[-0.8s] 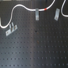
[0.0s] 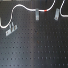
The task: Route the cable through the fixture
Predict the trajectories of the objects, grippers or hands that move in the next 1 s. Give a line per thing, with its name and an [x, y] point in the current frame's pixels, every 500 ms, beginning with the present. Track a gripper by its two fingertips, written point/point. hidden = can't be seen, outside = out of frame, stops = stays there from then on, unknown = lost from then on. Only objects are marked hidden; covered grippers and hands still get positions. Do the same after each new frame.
robot gripper: outside [58, 2]/[59, 1] [55, 3]/[56, 2]

